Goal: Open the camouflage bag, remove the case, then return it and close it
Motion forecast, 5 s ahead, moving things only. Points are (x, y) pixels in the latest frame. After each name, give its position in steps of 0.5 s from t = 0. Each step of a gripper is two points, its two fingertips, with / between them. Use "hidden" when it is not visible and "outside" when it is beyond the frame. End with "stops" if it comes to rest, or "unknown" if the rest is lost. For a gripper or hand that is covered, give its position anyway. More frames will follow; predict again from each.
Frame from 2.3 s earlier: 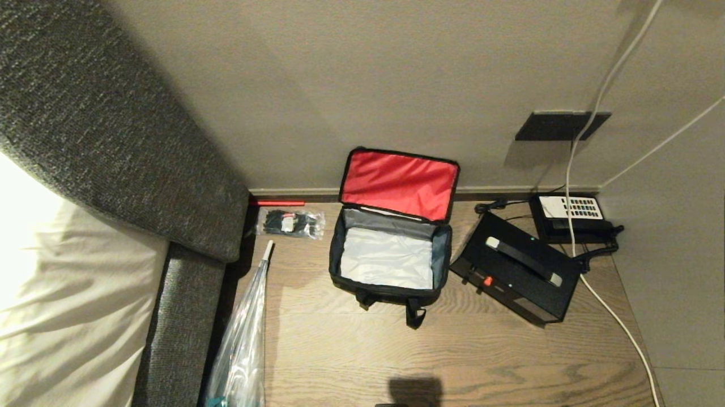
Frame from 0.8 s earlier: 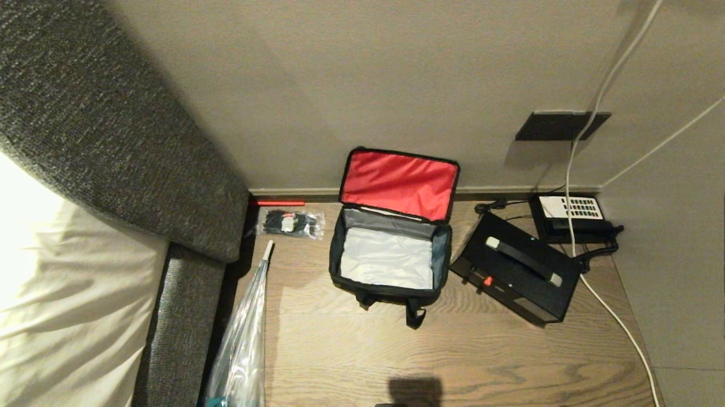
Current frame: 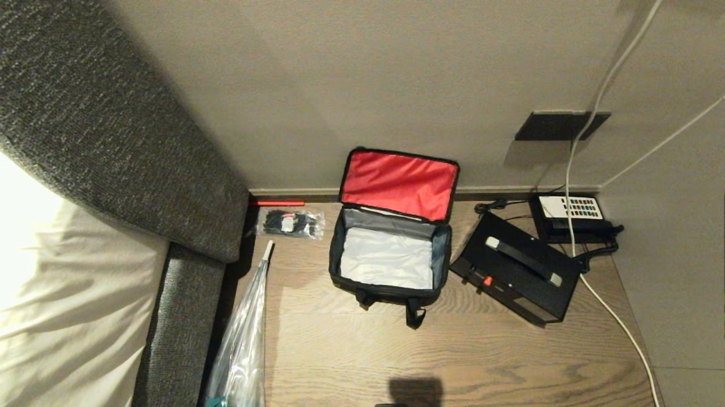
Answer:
robot's right gripper: outside (723, 284)/(724, 284) (574, 229)/(577, 230) (545, 265)/(580, 260) (536, 248)/(565, 219) (530, 248)/(559, 218) (529, 258)/(560, 228) (526, 267)/(555, 235) (522, 269)/(550, 238) (519, 262)/(547, 233) (523, 255)/(553, 227)

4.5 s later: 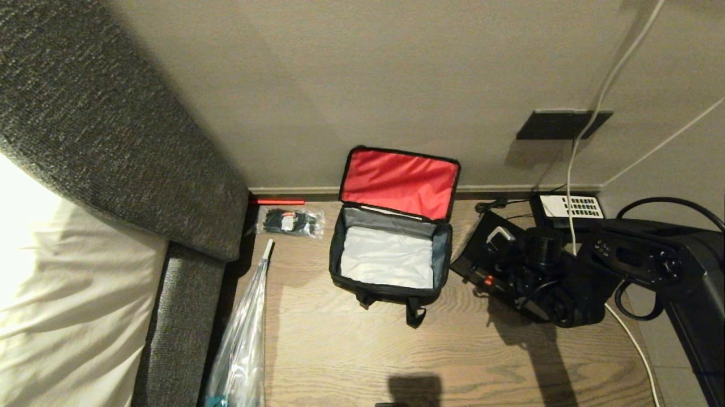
black case with handle: (517, 269) (517, 269) (517, 269) (517, 269) (517, 268) (517, 266) (517, 263) (518, 259) (519, 258) (521, 257) (524, 253)
robot's right gripper: (518, 261)/(547, 232) (524, 255)/(553, 227) (533, 266)/(560, 236) (526, 261)/(553, 232) (525, 253)/(552, 225) (526, 248)/(554, 220) (528, 244)/(556, 216) (534, 234)/(561, 206) (539, 231)/(556, 213) (546, 227)/(549, 224) (547, 228)/(550, 225)

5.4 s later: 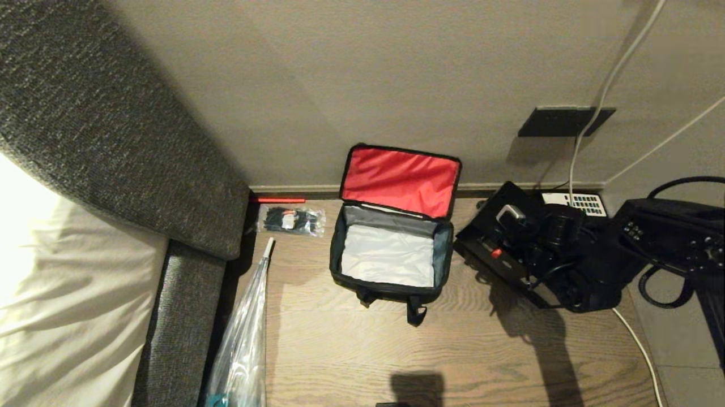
black case with handle: (524, 245) (516, 228) (493, 213) (460, 210) (428, 207) (409, 221) (395, 231) (392, 235) (397, 236) (402, 238) (402, 243)
robot's right gripper: (557, 215)/(560, 211) (543, 187)/(547, 183) (509, 170)/(513, 165) (473, 163)/(477, 158) (433, 168)/(436, 163) (405, 179)/(407, 175) (393, 198)/(396, 194) (383, 205)/(386, 201) (392, 201)/(394, 197) (397, 207)/(400, 203) (396, 215)/(399, 210)

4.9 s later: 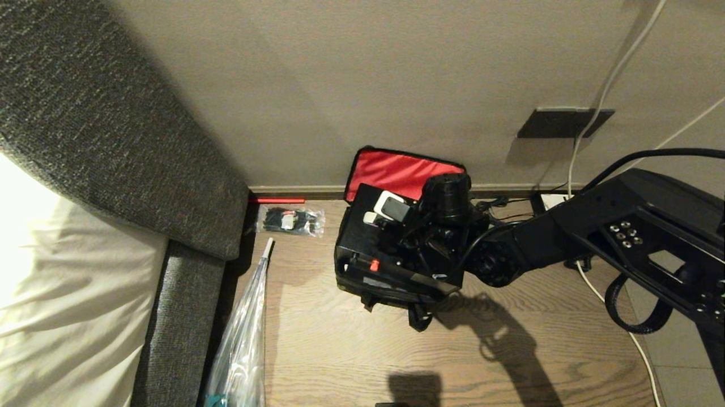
black case with handle: (403, 242) (400, 247) (397, 252) (396, 257) (394, 263) stops
robot's right gripper: (397, 212)/(399, 207) (393, 221)/(395, 217) (394, 220)/(396, 216) (394, 227)/(396, 223) (389, 241)/(391, 237) (386, 263)/(396, 241) (429, 258)/(435, 245) (600, 274)/(601, 273) outside outside outside

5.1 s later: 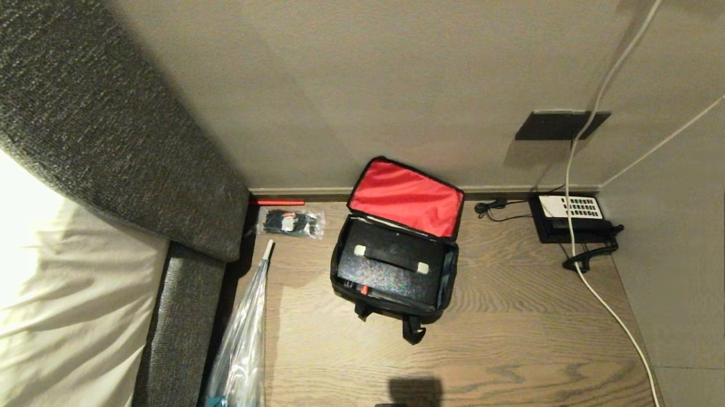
black case with handle: (392, 267) (392, 267) (394, 294) (395, 302) (397, 295) (399, 286) (399, 276) (400, 270) stops
bag with red-lined lid: (399, 243) (399, 243) (401, 270) (403, 277) (405, 268) (407, 255) (410, 243) (413, 235) (415, 232) stops

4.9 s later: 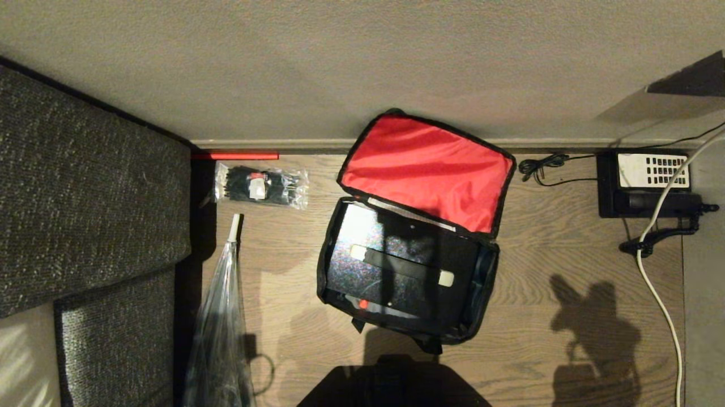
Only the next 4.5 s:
robot's right gripper: outside outside outside (715, 287)/(715, 287) (635, 349)/(636, 349) (557, 299)/(558, 300) (537, 245)/(537, 246) (521, 225)/(521, 226) (498, 207)/(507, 231) (492, 191)/(504, 223)

